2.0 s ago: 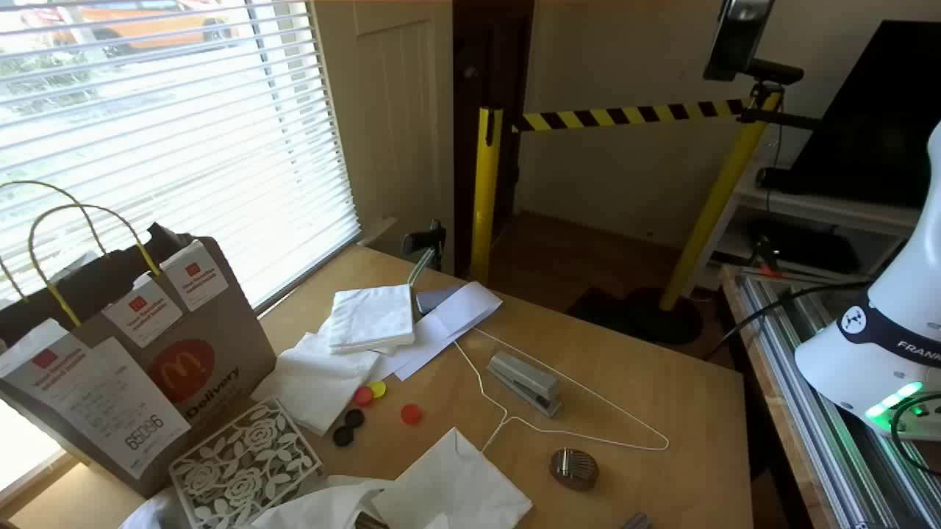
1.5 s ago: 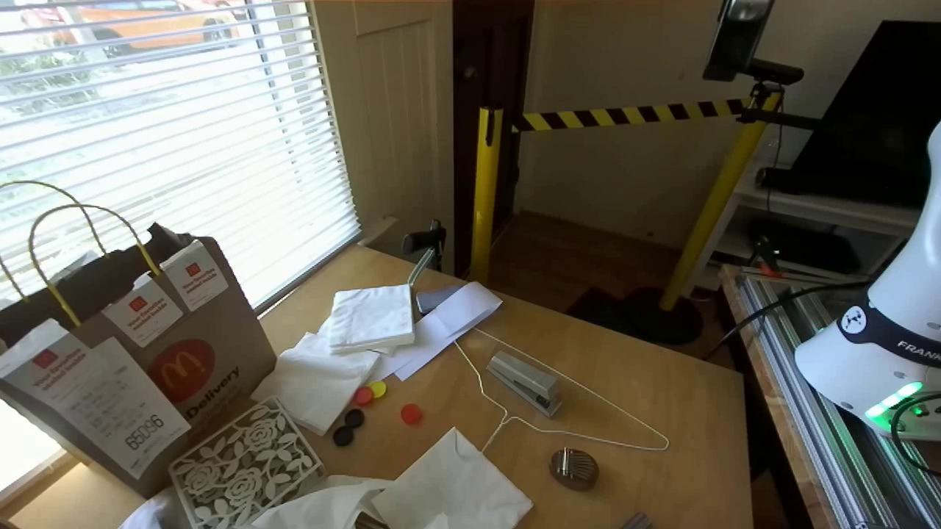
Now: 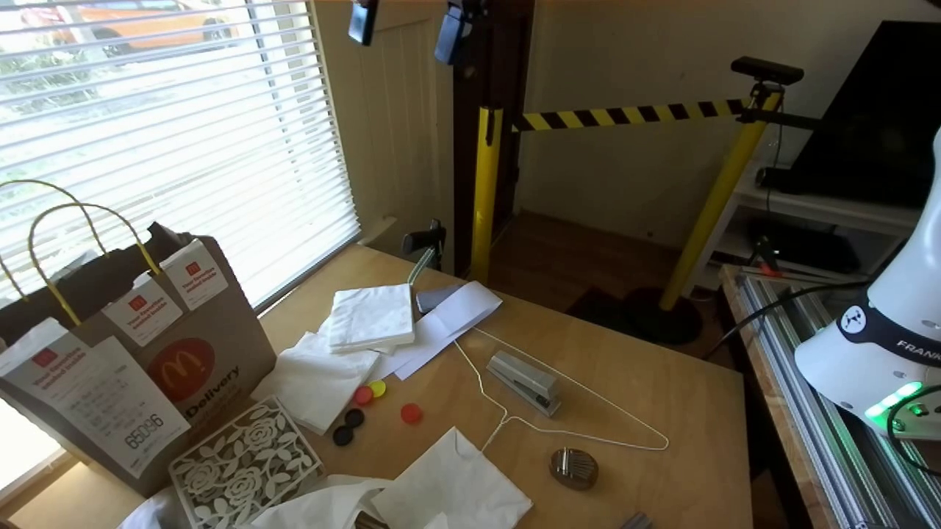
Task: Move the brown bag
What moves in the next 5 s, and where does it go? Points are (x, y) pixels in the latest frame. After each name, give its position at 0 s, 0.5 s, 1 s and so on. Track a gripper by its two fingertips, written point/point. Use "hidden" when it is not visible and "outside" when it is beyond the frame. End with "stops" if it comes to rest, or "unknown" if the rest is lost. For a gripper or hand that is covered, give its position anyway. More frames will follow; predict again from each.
gripper: (439, 64)/(361, 46) (365, 106)/(263, 86) (347, 119)/(243, 96) (315, 142)/(218, 113) (237, 194)/(145, 152) (168, 204)/(72, 148) (159, 207)/(64, 150) (162, 222)/(68, 168) (155, 225)/(93, 189) (104, 225)/(88, 215) (104, 236)/(58, 208)

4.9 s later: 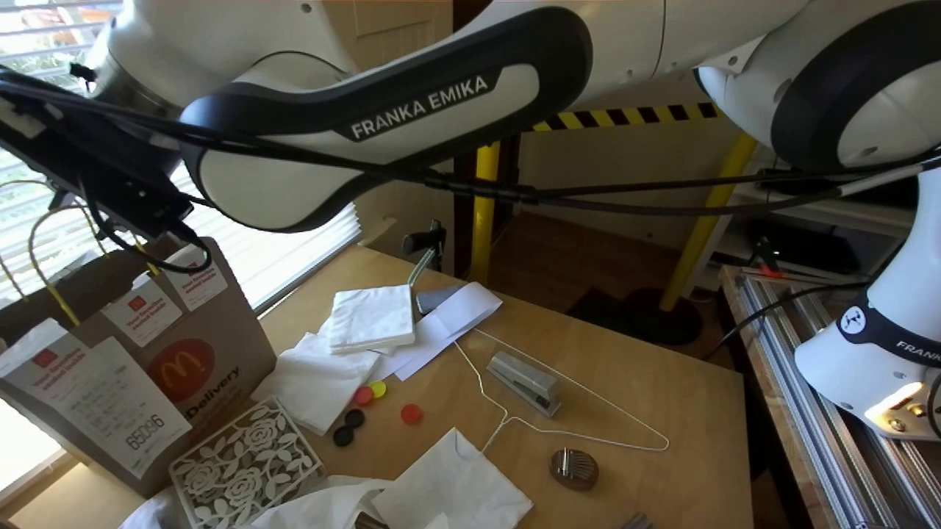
brown paper bag: (129, 350) (128, 349) (121, 347) (108, 370) (115, 429) (218, 413) (320, 396) (510, 381) (677, 345) (636, 338) (663, 335)
gripper: (101, 234)/(62, 210) (91, 232)/(61, 214) (54, 210)/(52, 209) outside outside (4, 93)/outside (221, 91)/(217, 90) (623, 153)/(619, 153) (749, 129)/(745, 129) (749, 130)/(744, 130) (735, 133)/(731, 133)

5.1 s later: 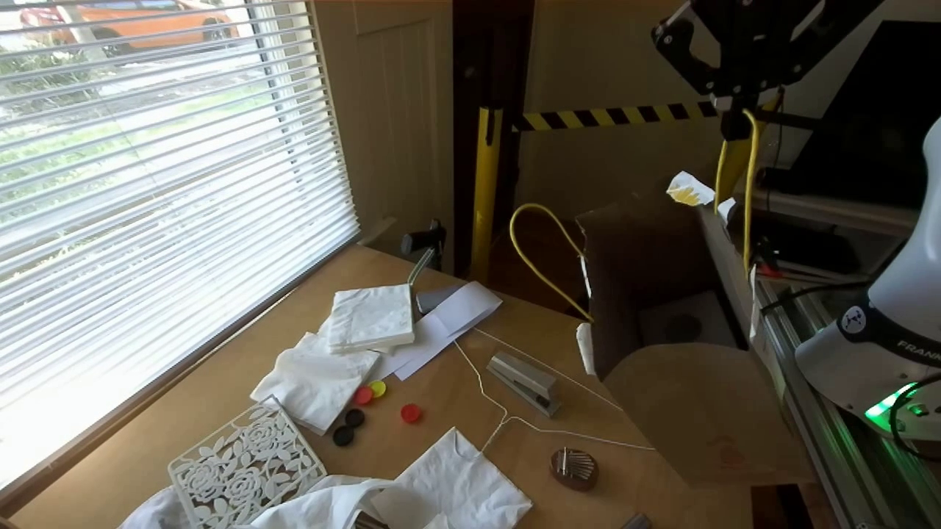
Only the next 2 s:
brown paper bag: (685, 332) (637, 331) (644, 369) (651, 374) (654, 376)
gripper: (736, 136)/(732, 136) (748, 171)/(745, 171) (711, 233)/(707, 233) (782, 221)/(720, 223) outside/(806, 75)

